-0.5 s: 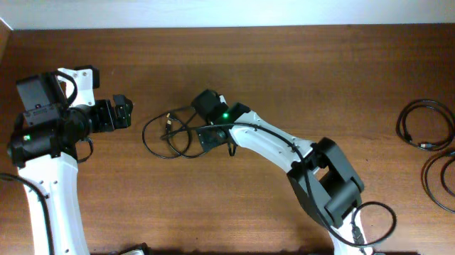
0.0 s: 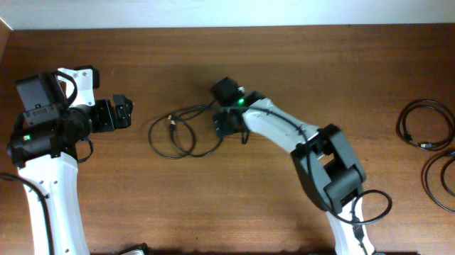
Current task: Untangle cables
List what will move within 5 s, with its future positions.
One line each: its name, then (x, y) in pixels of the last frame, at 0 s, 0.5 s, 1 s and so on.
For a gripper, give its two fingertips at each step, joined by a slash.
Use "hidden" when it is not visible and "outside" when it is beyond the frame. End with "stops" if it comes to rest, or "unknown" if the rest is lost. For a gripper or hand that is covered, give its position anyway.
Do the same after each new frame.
loosely looped black cable: (185, 132) (275, 119) (366, 107) (385, 104) stops
tightly coiled black cable: (426, 125) hidden hidden hidden (449, 130) stops
robot's left gripper: (96, 108)/(132, 104) (96, 108)/(132, 104) (96, 108)/(132, 104) (96, 108)/(132, 104) (96, 108)/(132, 104) (96, 111)/(133, 106) (127, 110)/(169, 123) (129, 132)/(172, 144) (129, 154)/(167, 156) (125, 155)/(163, 155) (125, 155)/(163, 155)
robot's right gripper: (223, 127)/(252, 121) (347, 96)/(376, 108) (413, 116)/(433, 136) (328, 83)/(362, 91) (292, 96)/(327, 96) stops

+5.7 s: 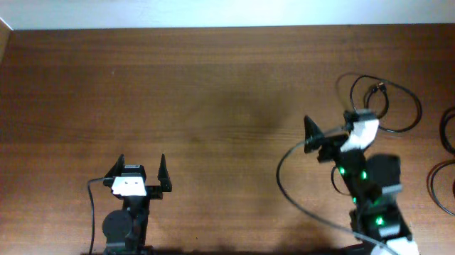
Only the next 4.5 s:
robot's right gripper: (308, 118)/(343, 113) (318, 150)/(353, 148) (320, 154)/(355, 153) stops

